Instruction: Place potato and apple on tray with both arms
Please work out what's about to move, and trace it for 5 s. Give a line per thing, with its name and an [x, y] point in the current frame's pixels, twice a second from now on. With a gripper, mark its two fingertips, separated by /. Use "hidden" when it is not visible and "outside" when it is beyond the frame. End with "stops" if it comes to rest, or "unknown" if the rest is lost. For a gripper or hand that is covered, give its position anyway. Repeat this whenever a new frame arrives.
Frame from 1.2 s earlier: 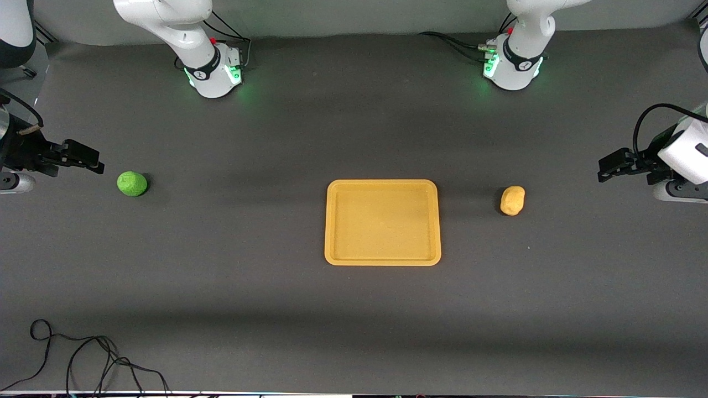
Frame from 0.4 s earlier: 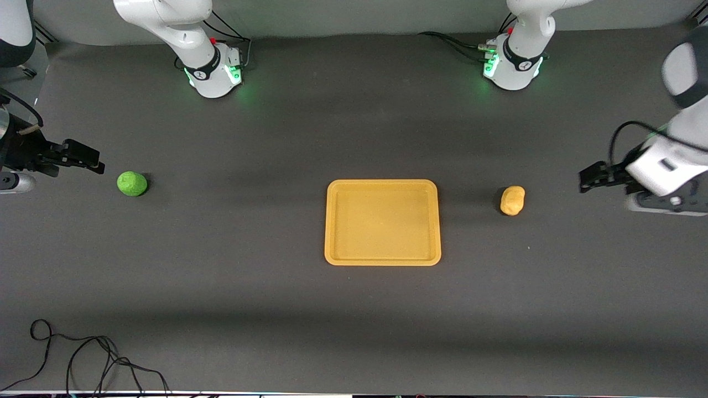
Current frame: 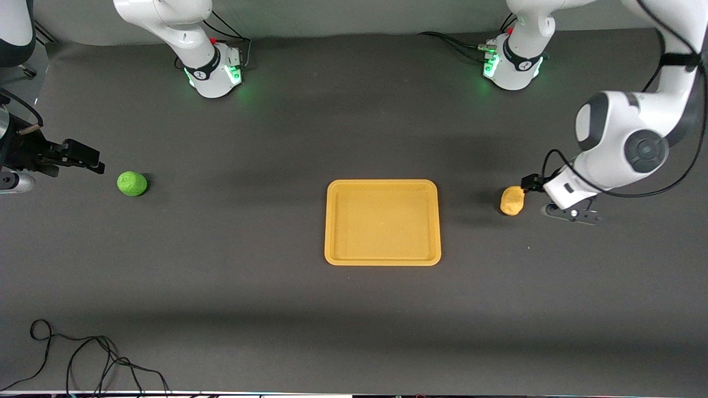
yellow potato: [512, 200] [512, 200] [512, 200] [513, 200] [490, 203] [441, 209] hidden hidden hidden [410, 232] [401, 238]
green apple: [132, 184] [132, 184] [132, 184] [132, 184] [132, 184] [132, 184] [132, 184] [132, 184] [131, 184] [104, 195] [83, 208]
robot's left gripper: [526, 190]/[559, 196] [507, 196]/[536, 201] [507, 196]/[534, 201] [507, 198]/[526, 200] [506, 198]/[522, 198] [442, 208]/[460, 205] [413, 225]/[429, 220] [410, 225]/[426, 220] [415, 227]/[439, 222] [429, 235]/[460, 226] [548, 220]/[587, 208]
robot's right gripper: [59, 173]/[101, 170] [59, 173]/[101, 170] [59, 173]/[101, 170] [15, 163]/[56, 159] outside/[37, 128] [34, 136]/[68, 132] [72, 164]/[103, 162] [105, 178]/[132, 177] [118, 185]/[140, 184] [101, 199]/[120, 196] [53, 211]/[80, 205]

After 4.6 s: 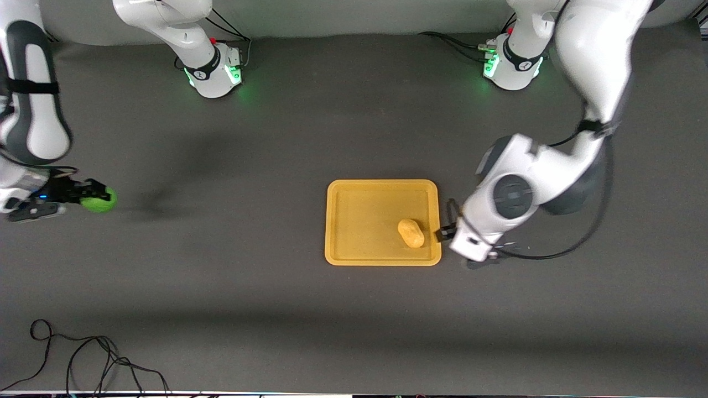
yellow potato: [410, 232] [398, 240] stops
green apple: [98, 198] [80, 210] [217, 211] [350, 193] [362, 218] [362, 229] stops
robot's left gripper: [446, 236]/[478, 226] [567, 214]/[607, 203] [627, 190]/[672, 182] [647, 172]/[695, 165] [647, 154]/[694, 150] [621, 153]/[667, 153] [620, 153]/[666, 153] [620, 151]/[666, 151] [623, 150]/[670, 150] [624, 148]/[674, 148] [617, 144]/[668, 145]
robot's right gripper: [86, 202]/[106, 198] [65, 215]/[92, 208] [197, 215]/[225, 213] [339, 197]/[363, 203] [350, 225]/[372, 231] [349, 232]/[369, 237] [347, 231]/[368, 236] [336, 212]/[368, 221] [274, 177]/[314, 186] [150, 176]/[192, 181] [75, 172]/[113, 173]

